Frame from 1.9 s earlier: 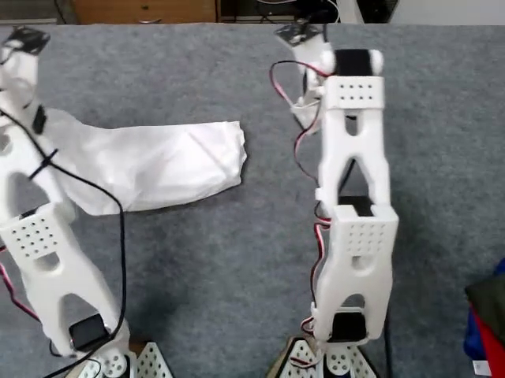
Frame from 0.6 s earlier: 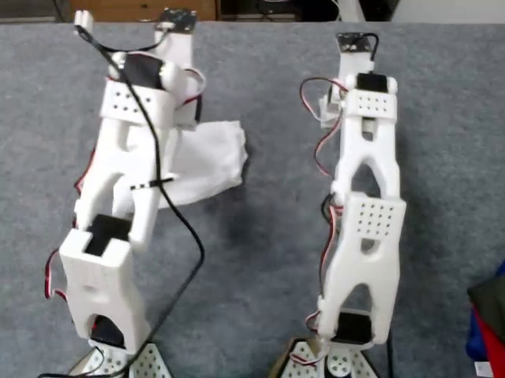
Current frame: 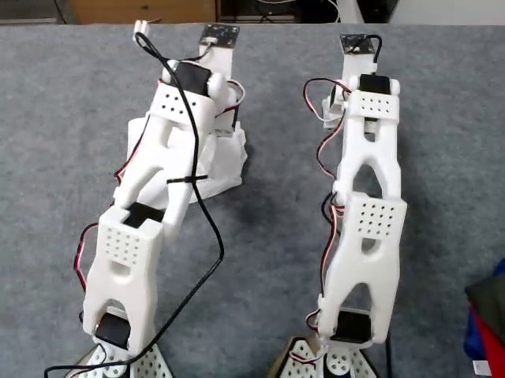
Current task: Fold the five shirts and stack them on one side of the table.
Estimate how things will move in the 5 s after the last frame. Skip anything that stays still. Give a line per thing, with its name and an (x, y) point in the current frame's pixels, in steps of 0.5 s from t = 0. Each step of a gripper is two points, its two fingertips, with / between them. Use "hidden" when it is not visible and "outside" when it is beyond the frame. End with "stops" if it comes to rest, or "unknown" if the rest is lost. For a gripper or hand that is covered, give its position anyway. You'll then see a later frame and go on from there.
left gripper: (225, 137)/(222, 137) (231, 132)/(214, 137) (213, 118)/(183, 129) (183, 127)/(158, 133) (186, 138)/(157, 144) (187, 144)/(167, 149) (187, 148)/(175, 151) (187, 153)/(177, 154) (191, 155)/(184, 154) (204, 154)/(197, 153) (218, 161)/(212, 159)

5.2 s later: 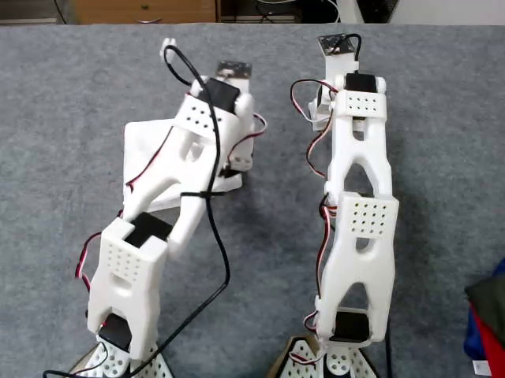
white shirt: (184, 161) (184, 161) (184, 161) (184, 161) (181, 161) (197, 156) stops
left gripper: (226, 176)/(219, 174) (238, 142)/(201, 145) (140, 144)/(130, 148) (137, 160)/(129, 161) (129, 160)/(123, 161) (128, 160)/(122, 161) (128, 137)/(122, 139) (151, 132)/(146, 134) (149, 134)/(143, 135) (151, 157)/(145, 158) (156, 186)/(149, 186)
right gripper: (342, 138)/(346, 138) (342, 138)/(346, 138) (331, 135)/(336, 135) (239, 134)/(244, 131) (213, 150)/(218, 146) (248, 142)/(252, 139) (248, 136)/(252, 134) (244, 145)/(249, 143) (241, 174)/(247, 171) (242, 169)/(247, 166) (244, 154)/(249, 151)

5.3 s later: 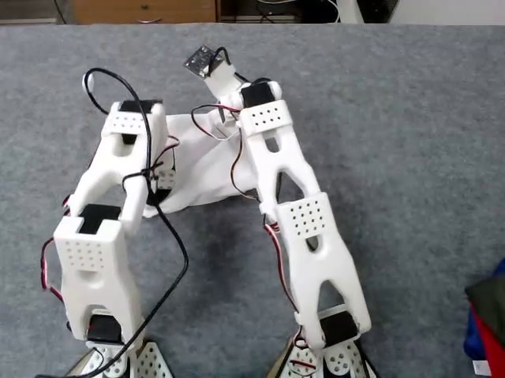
white shirt: (195, 158) (192, 157) (191, 157) (191, 157) (191, 157) (191, 157) (191, 157) (189, 157) (188, 157) stops
left gripper: (159, 203)/(151, 202) (147, 183)/(140, 182) (148, 126)/(142, 127) (154, 137)/(148, 138) (152, 131)/(146, 132) (150, 121)/(143, 121) (141, 123)/(135, 124) (108, 177)/(102, 178) (76, 232)/(70, 233) (69, 243)/(63, 244) (69, 243)/(63, 244)
right gripper: (245, 145)/(249, 143) (251, 137)/(256, 135) (261, 124)/(266, 121) (251, 166)/(256, 163) (255, 179)/(262, 175) (264, 181)/(272, 176) (265, 182)/(276, 178) (239, 179)/(257, 179) (212, 175)/(237, 181) (207, 173)/(228, 178) (208, 171)/(222, 175)

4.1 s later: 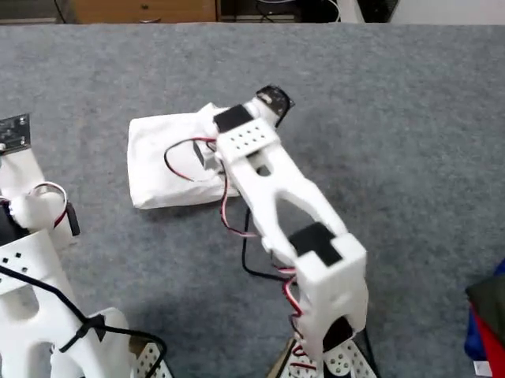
white shirt: (188, 157) (186, 156) (185, 155) (183, 154) (259, 136) (419, 155) (481, 217) (501, 271) (500, 297) (500, 319) (499, 325)
left gripper: (69, 243)/(63, 244) (69, 243)/(63, 244) (69, 243)/(63, 244) (69, 243)/(63, 244) (69, 244)/(63, 245) (69, 243)/(62, 244) (76, 242)/(70, 243) (84, 241)/(78, 242) stops
right gripper: (207, 175)/(234, 181) (207, 172)/(227, 177) (208, 170)/(220, 174) (208, 168)/(214, 170) (297, 126)/(302, 129) (464, 146)/(468, 151) outside outside outside outside outside

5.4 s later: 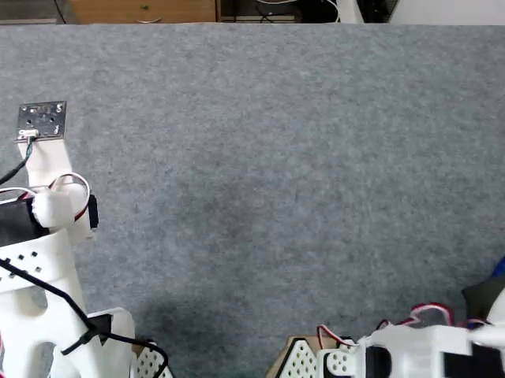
left gripper: (87, 238)/(80, 239) (93, 244)/(87, 246) (106, 275)/(99, 276) (119, 288)/(113, 289) (122, 292)/(115, 294) stops
right gripper: outside (477, 224)/(484, 228) (386, 267)/(392, 268) (355, 292)/(362, 291) (356, 299)/(362, 298) stops

